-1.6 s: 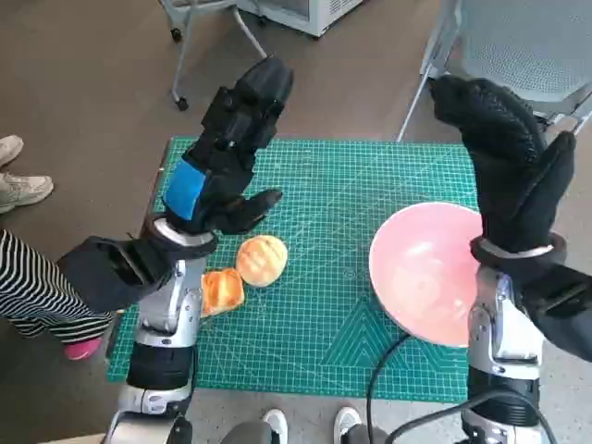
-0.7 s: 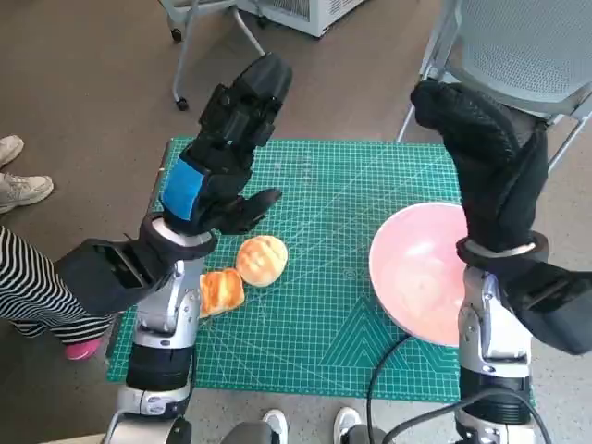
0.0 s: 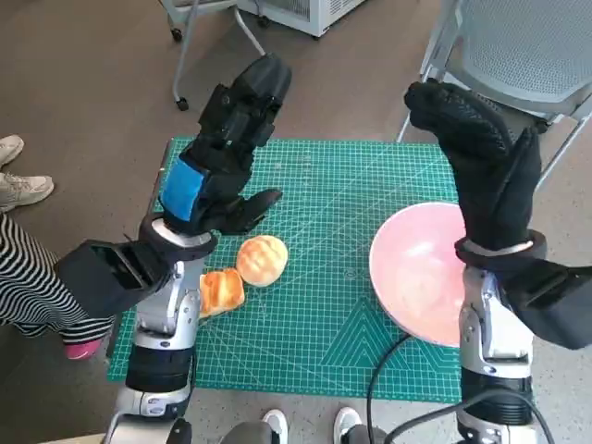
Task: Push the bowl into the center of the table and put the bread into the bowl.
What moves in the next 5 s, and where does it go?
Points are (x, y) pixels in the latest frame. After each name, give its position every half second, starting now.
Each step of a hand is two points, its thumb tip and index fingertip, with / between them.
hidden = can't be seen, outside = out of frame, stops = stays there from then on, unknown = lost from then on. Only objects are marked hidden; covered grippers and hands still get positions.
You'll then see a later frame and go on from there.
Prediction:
pink bowl: (447, 275) (447, 275) (447, 275) (447, 275) (447, 275) (439, 270) (430, 265) (420, 259) (401, 252) (370, 244) (351, 236)
hand on the left: (279, 193)/(273, 57) (279, 193)/(273, 58) (279, 193)/(273, 58) (279, 195)/(273, 63) (278, 194)/(272, 62) (274, 193)/(269, 61) (270, 193)/(264, 60) (265, 192)/(260, 59) (266, 191)/(262, 59) (265, 191)/(259, 60) (258, 195)/(251, 62)
hand on the right: (531, 130)/(411, 91) (561, 144)/(485, 104) (590, 159)/(560, 117) (590, 215)/(577, 166) (590, 246)/(561, 207) (574, 242)/(535, 210) (552, 230)/(508, 205) (529, 218)/(481, 200) (517, 204)/(467, 186) (493, 186)/(446, 167) (475, 167)/(428, 150)

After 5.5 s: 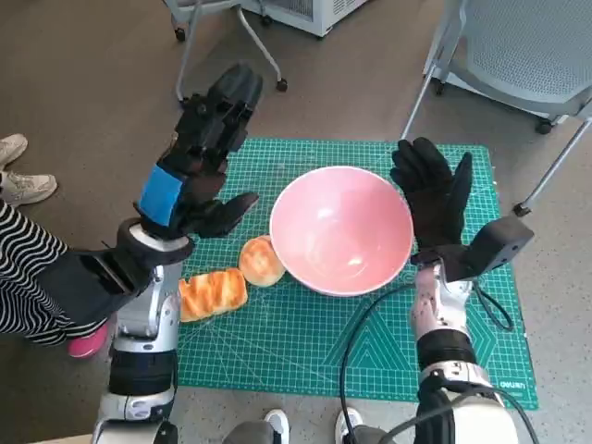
hand on the left: (255, 197)/(243, 66) (255, 196)/(243, 67) (267, 196)/(260, 62) (282, 193)/(279, 55) (239, 207)/(247, 74) (163, 250)/(184, 137) (160, 307)/(196, 205) (171, 331)/(208, 236) (179, 339)/(213, 252) (189, 335)/(221, 259) (197, 330)/(226, 262)
hand on the right: (468, 155)/(420, 141) (517, 126)/(450, 101) (533, 125)/(435, 87) (525, 135)/(416, 90) (519, 134)/(410, 91) (523, 134)/(412, 91) (516, 133)/(408, 92) stops

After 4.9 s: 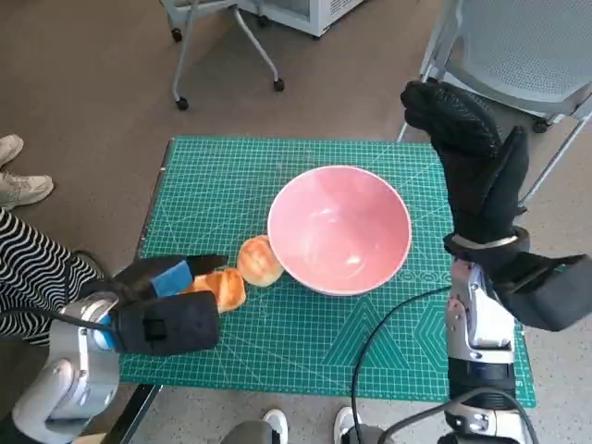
long ridged bread loaf: (205, 295) (206, 297) (206, 298) (206, 299) (206, 299) (208, 296) (207, 290) (209, 297) (205, 290) (199, 275) (193, 259)
hand on the left: (196, 330)/(227, 260) (199, 327)/(226, 268) (203, 324)/(225, 277) (204, 323)/(225, 278) (204, 323)/(225, 277) (209, 321)/(228, 270) (211, 316)/(228, 260) (213, 320)/(226, 264) (207, 311)/(227, 262) (201, 297)/(221, 248) (195, 284)/(216, 235)
hand on the right: (520, 130)/(407, 88) (520, 130)/(407, 89) (520, 131)/(406, 90) (520, 133)/(406, 93) (521, 134)/(407, 93) (525, 136)/(411, 95) (525, 138)/(412, 96) stops

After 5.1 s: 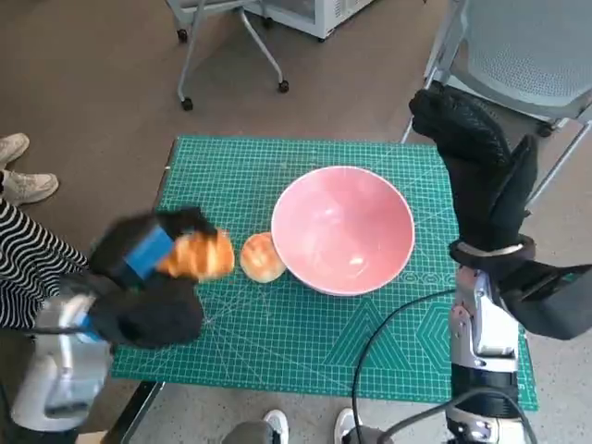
long ridged bread loaf: (191, 256) (216, 192) (282, 176) (325, 201) (330, 245) (338, 229) (337, 235) stops
hand on the left: (194, 281)/(215, 232) (219, 224)/(241, 167) (277, 210)/(311, 155) (315, 225)/(355, 179) (312, 245)/(362, 203) (286, 238)/(349, 170) (254, 250)/(302, 137) (237, 257)/(264, 145) (235, 269)/(254, 171) (242, 276)/(258, 193) (245, 280)/(261, 202)
hand on the right: (530, 138)/(416, 97) (542, 129)/(421, 98) (546, 138)/(425, 98) (559, 142)/(434, 99) (566, 145)/(441, 99) (568, 145)/(444, 100) (566, 145)/(443, 100) (564, 145)/(441, 101) (561, 143)/(440, 101) stops

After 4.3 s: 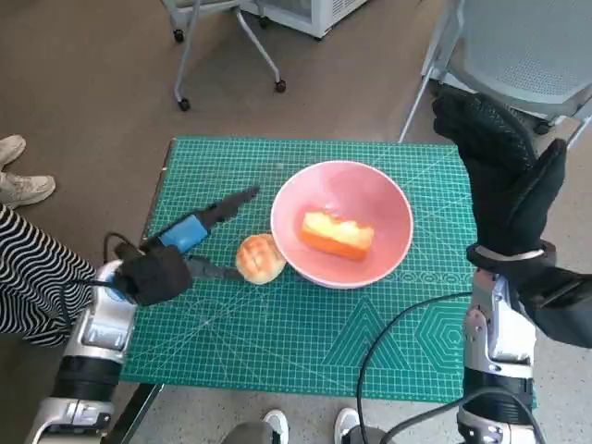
round bread bun: (261, 258) (261, 258) (261, 258) (262, 257) (264, 251) (262, 254) (258, 247) (254, 228) (250, 210) (279, 197) (317, 198)
hand on the left: (240, 275)/(257, 190) (244, 278)/(260, 199) (247, 282)/(262, 207) (251, 282)/(265, 216) (253, 272)/(268, 223) (250, 272)/(266, 233) (244, 265)/(262, 226) (237, 249)/(258, 209) (230, 233)/(253, 191) (256, 221)/(283, 179) (293, 218)/(323, 180)

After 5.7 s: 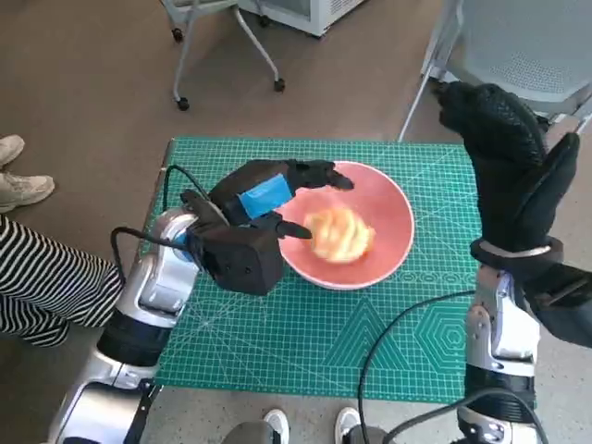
round bread bun: (337, 234) (326, 250) stops
hand on the left: (309, 235)/(352, 186) (319, 221)/(359, 148) (313, 181)/(341, 81) (284, 136)/(300, 1) (266, 147)/(281, 1) (279, 155)/(296, 6) (281, 160)/(294, 11) (276, 161)/(285, 14) (271, 165)/(275, 23) (270, 172)/(273, 32) (268, 174)/(271, 31)
hand on the right: (574, 136)/(444, 90) (576, 137)/(449, 89) (573, 131)/(444, 82) (574, 117)/(435, 65) (576, 110)/(436, 58) (563, 111)/(433, 61) (565, 109)/(435, 59) (566, 109)/(435, 58) (567, 107)/(435, 55) stops

